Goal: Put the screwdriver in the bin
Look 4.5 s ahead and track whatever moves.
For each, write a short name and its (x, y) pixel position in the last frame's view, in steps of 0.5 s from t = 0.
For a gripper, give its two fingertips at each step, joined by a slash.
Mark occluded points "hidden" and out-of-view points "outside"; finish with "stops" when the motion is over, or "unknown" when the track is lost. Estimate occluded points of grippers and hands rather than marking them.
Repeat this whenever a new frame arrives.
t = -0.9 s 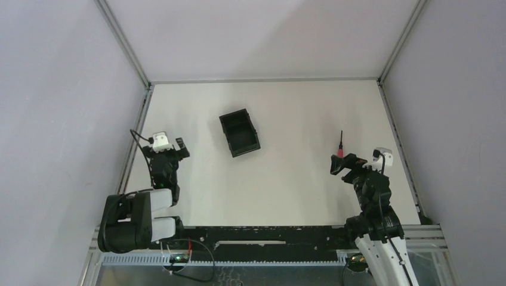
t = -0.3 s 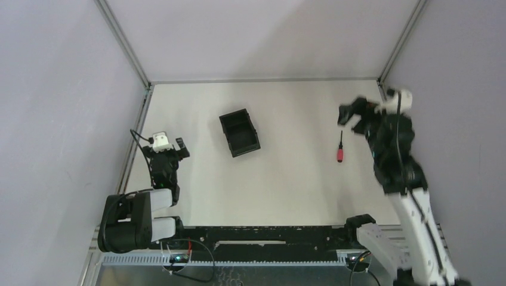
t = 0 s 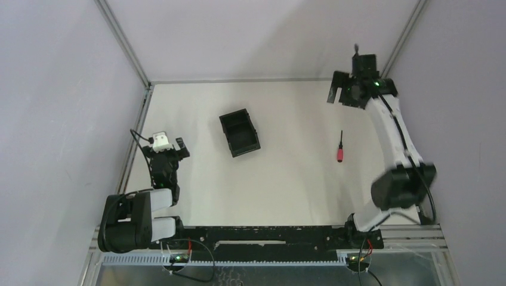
red-handled screwdriver: (341, 148) (342, 143) (346, 127) (346, 115) (259, 124) (237, 127) (239, 135) stops
right gripper: (330, 102)/(345, 104) (334, 143)/(351, 147) (344, 127)/(349, 127) (343, 115)/(348, 115) (258, 124)/(262, 122) (236, 130)/(240, 127) (232, 134)/(242, 129) (249, 128)/(262, 122) (291, 138)/(305, 136) (315, 164)/(329, 167)

